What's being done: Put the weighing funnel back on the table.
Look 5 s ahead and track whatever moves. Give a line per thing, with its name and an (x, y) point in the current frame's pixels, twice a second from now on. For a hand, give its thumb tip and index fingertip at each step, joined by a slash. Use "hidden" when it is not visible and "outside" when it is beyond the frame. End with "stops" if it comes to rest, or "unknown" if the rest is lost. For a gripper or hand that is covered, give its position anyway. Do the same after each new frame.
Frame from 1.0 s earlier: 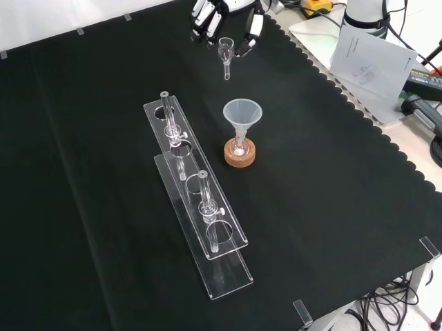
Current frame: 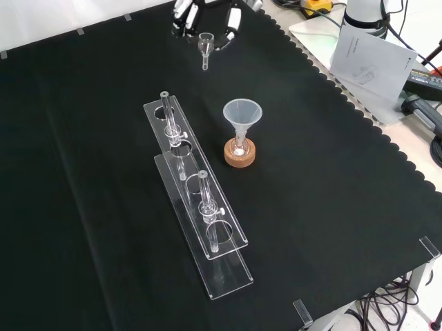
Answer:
small glass weighing funnel: (206, 48) (186, 54) (173, 61) (163, 80) (159, 102) (159, 113) (160, 117) stops
robot hand: (216, 48)/(191, 39) (197, 54)/(172, 46) (184, 62)/(159, 53) (175, 80)/(149, 73) (172, 99)/(144, 95) (173, 107)/(144, 108) (174, 111)/(145, 116) (173, 110)/(144, 117) (176, 104)/(142, 109) (182, 94)/(141, 95) (189, 84)/(140, 81)

